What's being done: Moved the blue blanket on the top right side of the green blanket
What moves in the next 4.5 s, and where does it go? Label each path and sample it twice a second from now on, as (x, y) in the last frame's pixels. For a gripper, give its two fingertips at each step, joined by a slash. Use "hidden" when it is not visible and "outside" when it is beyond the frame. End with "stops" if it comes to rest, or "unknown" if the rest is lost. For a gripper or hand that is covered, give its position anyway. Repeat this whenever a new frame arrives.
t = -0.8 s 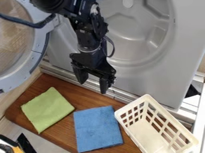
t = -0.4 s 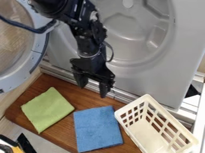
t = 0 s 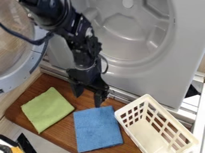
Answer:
blue folded cloth: (97, 129) (97, 129) (97, 129) (97, 129) (98, 128) (94, 118) (89, 109) (87, 105) (85, 107) (84, 108)
green folded cloth: (47, 109) (47, 109) (47, 109) (47, 109) (47, 109) (44, 108) (40, 107) (38, 106) stops
black robot gripper: (78, 97)/(98, 107) (80, 109)/(99, 120) (82, 121)/(100, 133) (86, 124)/(104, 137) (88, 125)/(105, 136) (85, 115)/(102, 124) (80, 106)/(97, 113) (77, 102)/(95, 108) (77, 99)/(95, 106) (78, 92)/(97, 98)

